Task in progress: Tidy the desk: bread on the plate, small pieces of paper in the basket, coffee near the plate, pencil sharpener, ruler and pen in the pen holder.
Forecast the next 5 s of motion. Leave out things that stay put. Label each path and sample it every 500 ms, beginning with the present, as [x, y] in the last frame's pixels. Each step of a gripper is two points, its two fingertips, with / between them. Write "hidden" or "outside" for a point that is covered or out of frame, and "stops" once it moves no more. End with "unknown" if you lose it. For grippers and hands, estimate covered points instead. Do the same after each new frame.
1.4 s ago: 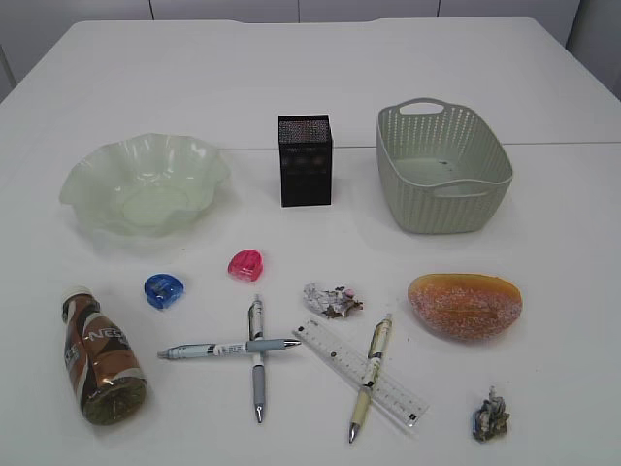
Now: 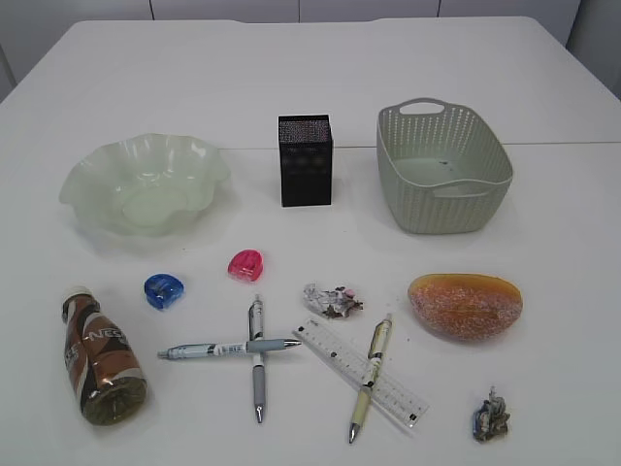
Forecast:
sugared bread roll: [466, 306] [466, 306] [466, 306] [466, 306] [466, 306] [466, 306] [467, 303] [467, 300] [470, 303] [472, 309] [439, 267]
robot's right gripper: outside outside outside [554, 210]/[613, 184] [524, 245]/[548, 202] [473, 279]/[496, 240] [473, 313]/[488, 273] [479, 325]/[491, 283] [480, 321]/[487, 295] [481, 323]/[490, 309] [437, 273]/[453, 266]

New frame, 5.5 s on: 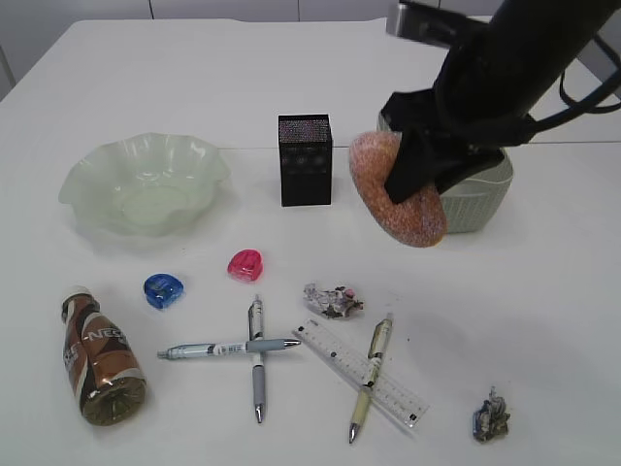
sugared bread roll: [397, 189] [376, 89] [373, 55] [344, 33] [330, 22] [327, 19] [325, 16] [325, 16] [326, 17] [321, 16] [297, 25]
robot's left gripper: outside [23, 190]/[39, 162] [148, 100]/[143, 57] outside outside outside outside outside outside outside outside
robot's right gripper: [396, 193]/[415, 193] [382, 98]/[401, 102] [376, 62]/[395, 70] [349, 34]/[367, 46] [333, 12]/[351, 27] [329, 5]/[347, 22] [329, 5]/[347, 22] outside/[352, 25] outside/[362, 34] outside/[363, 31] outside/[373, 27]

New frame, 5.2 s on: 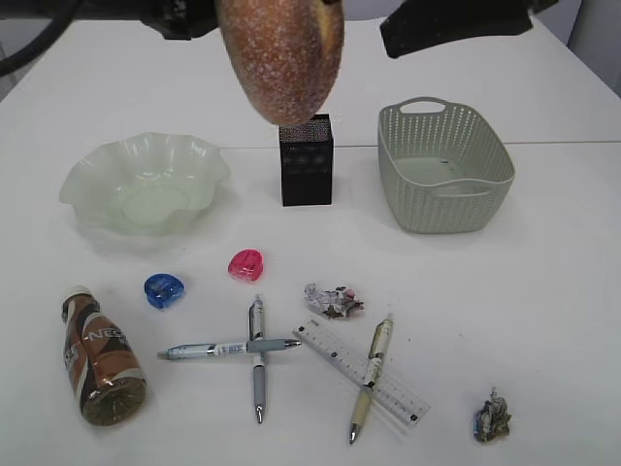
sugared bread roll: [279, 37] [185, 94] [117, 138] [97, 162] [108, 171] [118, 180] [138, 184] [165, 185] [174, 182] [178, 179] [181, 175]
robot's left gripper: outside [176, 61]/[186, 51] [102, 86]/[120, 86] [111, 125]/[128, 126] [124, 156]/[141, 157] [118, 163]/[146, 166] [131, 154]/[167, 159] [132, 150]/[171, 156] [85, 144]/[129, 154] [54, 88]/[100, 91] [4, 56]/[57, 55]
robot's right gripper: outside/[383, 37] [384, 37]/[438, 58] [435, 74]/[494, 77] [448, 78]/[509, 80] [449, 78]/[510, 81] [449, 78]/[511, 82] [449, 78]/[511, 82] [449, 78]/[511, 82] [449, 78]/[511, 82] [449, 78]/[511, 82] [501, 80]/[572, 89]

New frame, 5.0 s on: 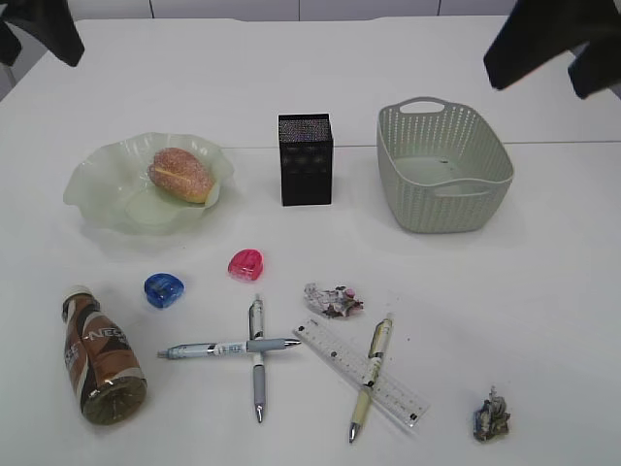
dark crumpled paper: [491, 417] [491, 417] [491, 417] [491, 417] [491, 417] [491, 417] [491, 417] [491, 417] [491, 417] [490, 416] [496, 398]
robot's left gripper: [4, 56]/[57, 55] outside outside outside stops
robot's right gripper: [501, 80]/[572, 89] [553, 289]/outside [578, 292]/outside [537, 339]/[602, 343] [503, 378]/[561, 382] [482, 434]/[538, 433] [473, 426]/[526, 424] [473, 437]/[526, 433] [473, 434]/[523, 430] [491, 425]/[493, 425] [498, 404]/[498, 404]

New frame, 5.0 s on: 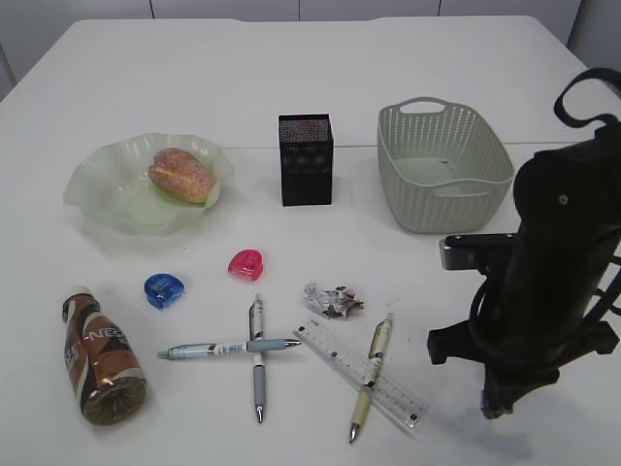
dark crumpled paper: [496, 398] [478, 260] [476, 113] [448, 128] [453, 151] [464, 188] stops
robot's right gripper: [498, 404]/[498, 404] [481, 257]/[481, 257] [481, 111]/[481, 111] [454, 127]/[454, 127] [446, 144]/[464, 142] [442, 146]/[479, 143] [404, 129]/[443, 128] [379, 181]/[419, 179] [316, 247]/[357, 238] [330, 297]/[367, 284] [328, 308]/[364, 295]

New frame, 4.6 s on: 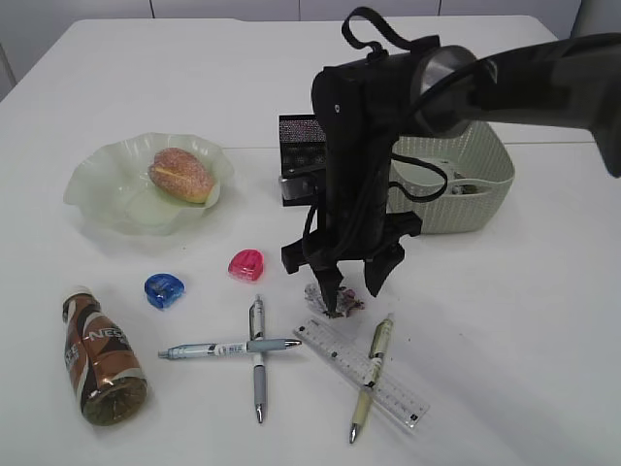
whitish crumpled paper: [333, 301] [333, 301] [333, 301] [333, 301] [332, 295] [331, 289] [324, 251] [356, 176] [425, 119] [447, 103] hidden
robot's right gripper: [331, 304]/[367, 291] [325, 305]/[360, 292] [324, 305]/[359, 292] [324, 300]/[358, 287] [327, 308]/[361, 295] [341, 303]/[346, 301] [326, 265]/[327, 265] [360, 181]/[361, 180] [461, 124]/[462, 124] [449, 135]/[455, 135] [431, 139]/[467, 136]

